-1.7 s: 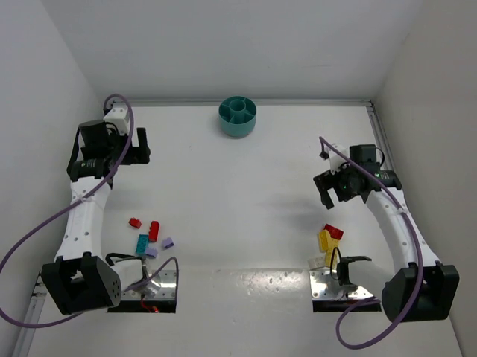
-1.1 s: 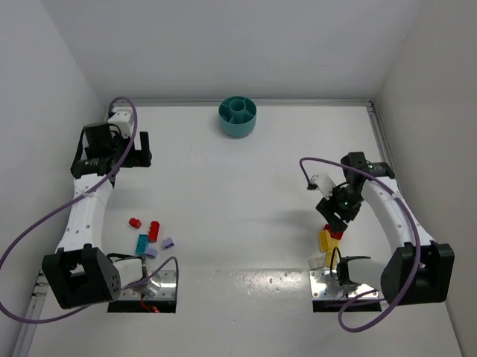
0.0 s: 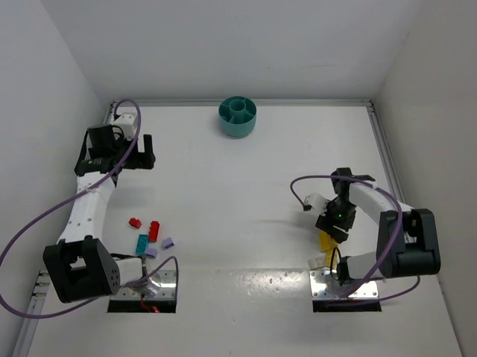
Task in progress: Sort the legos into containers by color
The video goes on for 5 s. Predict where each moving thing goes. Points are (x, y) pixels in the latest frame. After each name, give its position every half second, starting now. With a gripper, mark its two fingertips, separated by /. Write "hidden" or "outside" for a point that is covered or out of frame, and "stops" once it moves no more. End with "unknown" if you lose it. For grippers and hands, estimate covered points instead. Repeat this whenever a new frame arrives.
red lego brick: hidden hidden hidden (290, 171) (264, 139) (242, 114) (240, 113) (241, 112) hidden hidden hidden
robot's left gripper: (129, 155)/(154, 158) (130, 156)/(155, 158) (131, 157)/(155, 159) (133, 159)/(157, 161) (134, 156)/(158, 158) (138, 160)/(161, 160) (140, 159)/(162, 159) (141, 161)/(163, 161) (141, 159)/(163, 160) (137, 173)/(157, 183) (146, 209)/(158, 215)
robot's right gripper: (338, 242)/(342, 228) (333, 231)/(337, 222) (316, 192)/(320, 186) (288, 175)/(292, 170) (259, 126)/(265, 122) (239, 116)/(245, 112) (238, 115)/(244, 112) (238, 114)/(245, 112) (235, 117)/(248, 112) (249, 126)/(261, 117) (258, 165)/(268, 157)

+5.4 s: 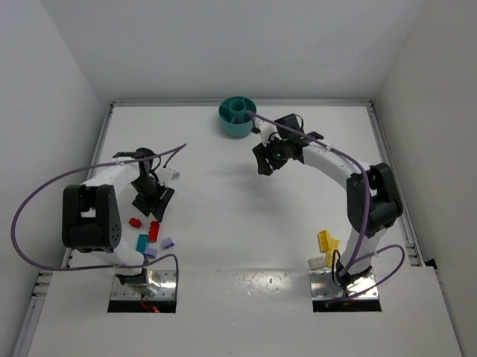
long red lego brick: (154, 231) (154, 231) (154, 231) (156, 220) (179, 172) (215, 129) (231, 111) (241, 109) (241, 110) (242, 113) (243, 116)
robot's left gripper: (149, 215)/(161, 221) (147, 220)/(158, 225) (150, 223)/(160, 228) (153, 226)/(157, 228) (177, 161)/(180, 164) (216, 121)/(219, 125) (231, 105)/(234, 109) (239, 103)/(242, 106) (239, 104)/(242, 107) (235, 101)/(243, 110) (221, 95)/(233, 104)
robot's right gripper: (259, 171)/(268, 163) (260, 175)/(269, 167) (260, 175)/(269, 167) (261, 176)/(269, 168) (264, 172)/(272, 164) (273, 165)/(282, 159) (275, 164)/(284, 159) (275, 164)/(284, 160) (275, 161)/(284, 157) (275, 162)/(285, 157) (271, 160)/(286, 150)

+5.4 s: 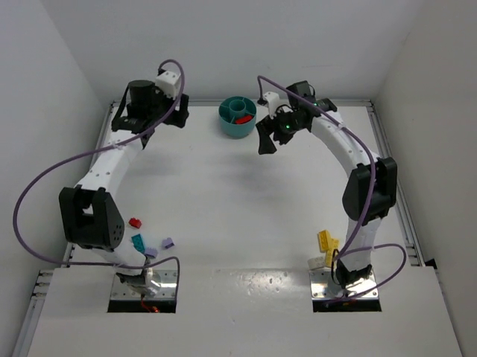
robot's left gripper: (169, 105)/(189, 114) (141, 145)/(159, 157) (132, 190)/(133, 205) (125, 208)/(122, 222) (130, 213)/(127, 227) (137, 210)/(134, 223) (139, 214)/(135, 226) (141, 219)/(137, 232) (143, 219)/(141, 227) (192, 146)/(193, 153) (239, 110)/(244, 115)
robot's right gripper: (260, 152)/(273, 140) (237, 173)/(245, 157) (242, 193)/(248, 176) (244, 194)/(251, 178) (244, 195)/(251, 180) (244, 192)/(251, 178) (244, 193)/(251, 179) (243, 193)/(251, 179) (244, 191)/(252, 179) (276, 165)/(289, 159) (296, 157)/(311, 154)

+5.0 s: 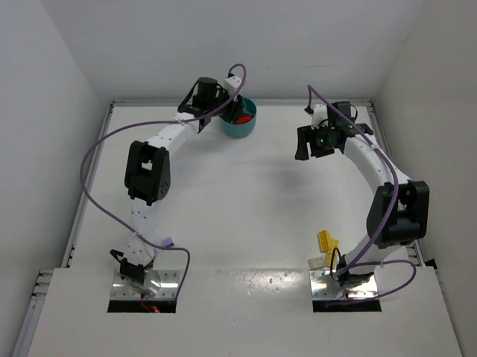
robot's left gripper: (239, 109)/(244, 114) (238, 100)/(245, 103) (240, 116)/(247, 119) (238, 114)/(245, 117) (233, 111)/(250, 115) (229, 95)/(251, 104) (184, 101)/(208, 110) (163, 126)/(188, 132) (158, 127)/(182, 132) stops
robot's right gripper: (297, 157)/(312, 154) (297, 157)/(311, 154) (296, 156)/(311, 154) (296, 156)/(310, 154) (294, 157)/(309, 155) (295, 157)/(310, 154) (314, 184)/(326, 175) (325, 227)/(336, 219) (324, 234)/(335, 230) (320, 236)/(333, 232) (320, 241)/(332, 237)

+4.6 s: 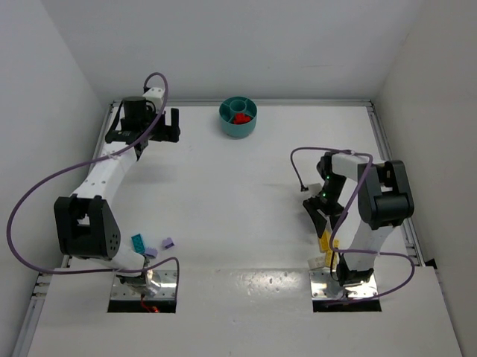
yellow lego brick: (324, 240) (324, 240) (323, 241) (304, 175) (273, 107) (245, 97) (237, 102) hidden (238, 110) stops
robot's left gripper: (154, 127)/(179, 131) (155, 127)/(179, 131) (155, 127)/(180, 131) (156, 126)/(180, 130) (151, 121)/(177, 124) (155, 127)/(179, 128) (155, 126)/(179, 126) (155, 126)/(179, 125) (153, 127)/(177, 127) (148, 131)/(173, 130) (146, 132)/(171, 131)
robot's right gripper: (320, 237)/(333, 233) (320, 242)/(331, 238) (325, 240)/(327, 239) (307, 186)/(310, 185) (275, 94)/(278, 93) (243, 89)/(246, 87) (241, 100)/(244, 98) (235, 100)/(248, 91) (281, 132)/(293, 125) (309, 194)/(327, 190) (312, 219)/(328, 223)

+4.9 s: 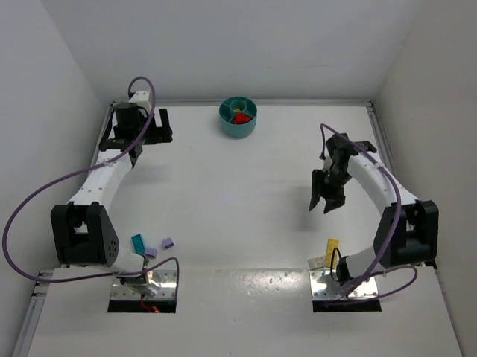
long yellow lego plate: (332, 253) (332, 253) (332, 253) (332, 253) (332, 253) (332, 253) (332, 253) (332, 253) (332, 254) (306, 230) (300, 226)
robot's left gripper: (145, 131)/(171, 131) (172, 143)/(193, 149) (227, 161)/(236, 178) (278, 192)/(269, 212) (321, 213)/(307, 226) (339, 219)/(322, 235) (348, 231)/(330, 246) (354, 240)/(334, 257) (354, 239)/(336, 257) (321, 215)/(308, 234) (281, 190)/(275, 210)
robot's right gripper: (311, 209)/(324, 212) (318, 206)/(336, 209) (329, 206)/(343, 209) (347, 127)/(372, 135) (344, 114)/(368, 122) (343, 113)/(365, 121) (345, 115)/(366, 125) (348, 117)/(368, 128) (349, 118)/(369, 129) (347, 120)/(365, 132) (345, 117)/(363, 129)

